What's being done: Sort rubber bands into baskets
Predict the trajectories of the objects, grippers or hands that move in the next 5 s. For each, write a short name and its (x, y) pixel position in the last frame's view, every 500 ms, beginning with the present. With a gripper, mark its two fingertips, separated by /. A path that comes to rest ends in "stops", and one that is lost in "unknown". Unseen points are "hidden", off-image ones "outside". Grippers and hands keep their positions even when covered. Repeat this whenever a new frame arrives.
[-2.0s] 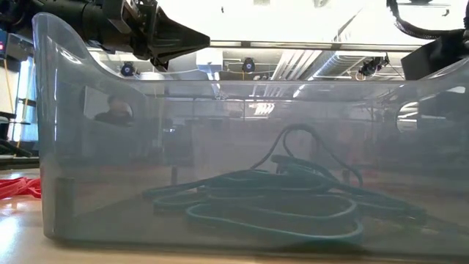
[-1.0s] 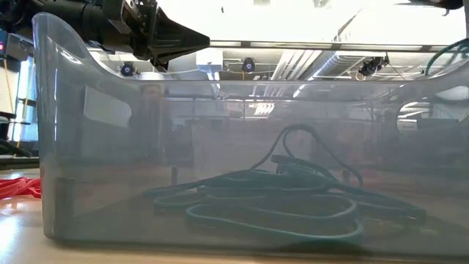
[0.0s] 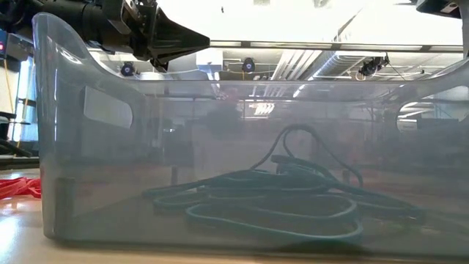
green rubber band: hidden hidden hidden hidden hidden (453, 77) hidden hidden hidden hidden (364, 35)
robot's right gripper: outside outside outside outside outside outside (451, 22)/(451, 22) outside outside outside outside

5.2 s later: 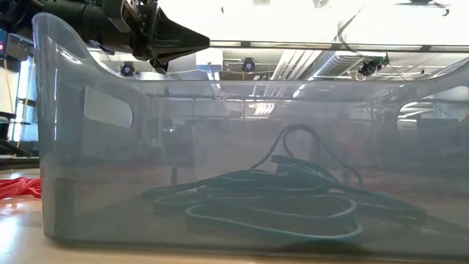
green rubber band: (364, 35) (253, 3) (273, 89) (293, 176) stops
green rubber band: hidden hidden hidden hidden hidden hidden hidden hidden hidden (418, 49) (377, 94)
robot's right gripper: outside outside (279, 9)/(278, 13) outside outside outside outside (461, 71)/(461, 71) (419, 15)/(419, 15) outside (320, 5)/(320, 5)

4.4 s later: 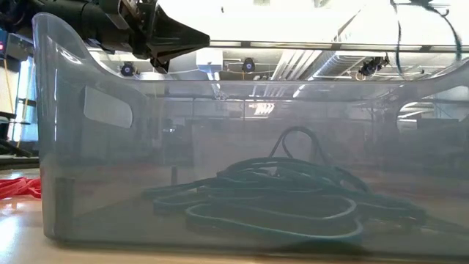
green rubber band: (427, 40) (385, 85) (344, 130) (330, 163) (324, 186) stops
robot's left gripper: (212, 26)/(212, 26) (212, 26)/(212, 26) (212, 26)/(212, 26) (212, 26)/(212, 26) (212, 27)/(212, 27) (213, 29)/(213, 29) (213, 30)/(213, 30) (214, 35)/(214, 35) (217, 34)/(217, 34) (219, 41)/(219, 41) (219, 42)/(219, 42)
robot's right gripper: outside outside (315, 41)/(312, 44) (331, 42)/(312, 58) (347, 46)/(346, 46) (333, 92)/(333, 92) (352, 136)/(355, 136) (361, 152)/(369, 153) (358, 152)/(366, 154) (356, 168)/(362, 169) (351, 159)/(351, 159)

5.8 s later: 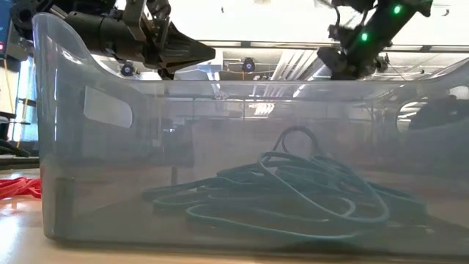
robot's left gripper: (218, 41)/(218, 41) (216, 48)/(216, 48) (207, 52)/(207, 52) (207, 53)/(207, 53) (207, 53)/(207, 53) (207, 53)/(207, 53) (207, 55)/(207, 55) stops
robot's right gripper: (327, 90)/(327, 90) (298, 56)/(298, 56) (253, 65)/(253, 65) (231, 92)/(231, 92) (251, 126)/(251, 126) (248, 121)/(256, 121) (273, 93)/(273, 93) (323, 123)/(325, 123) (338, 155)/(346, 153) (338, 177)/(344, 176) (324, 131)/(325, 131)

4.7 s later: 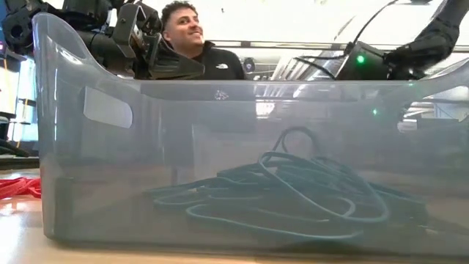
robot's left gripper: (206, 57)/(206, 57) (206, 56)/(206, 56) (207, 56)/(207, 56) (198, 55)/(198, 55) (190, 81)/(190, 81) (189, 84)/(189, 84) (183, 84)/(183, 84) (160, 120)/(160, 120) (140, 136)/(142, 136) (136, 151)/(140, 152) (147, 145)/(147, 145)
robot's right gripper: (337, 170)/(338, 170) (310, 97)/(310, 97) (276, 62)/(277, 62) (255, 116)/(255, 116) (247, 117)/(252, 119) (272, 75)/(272, 76) (312, 83)/(312, 83) (323, 89)/(323, 89) (314, 78)/(314, 78) (309, 71)/(309, 71) (305, 64)/(305, 64)

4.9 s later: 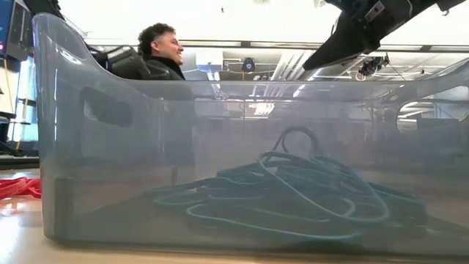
red rubber band: hidden hidden (184, 76) (221, 67) hidden hidden hidden hidden hidden hidden hidden
robot's left gripper: (144, 152)/(144, 152) (156, 115)/(156, 115) (182, 63)/(182, 63) (222, 39)/(222, 39) (256, 81)/(256, 81) (257, 107)/(258, 107) (259, 94)/(262, 92) (277, 66)/(281, 62) (270, 44)/(274, 39) (185, 70)/(186, 69) (140, 103)/(140, 103)
robot's right gripper: (306, 66)/(306, 66) (305, 66)/(305, 66) (310, 87)/(310, 87) (309, 85)/(309, 85) (316, 74)/(316, 74) stops

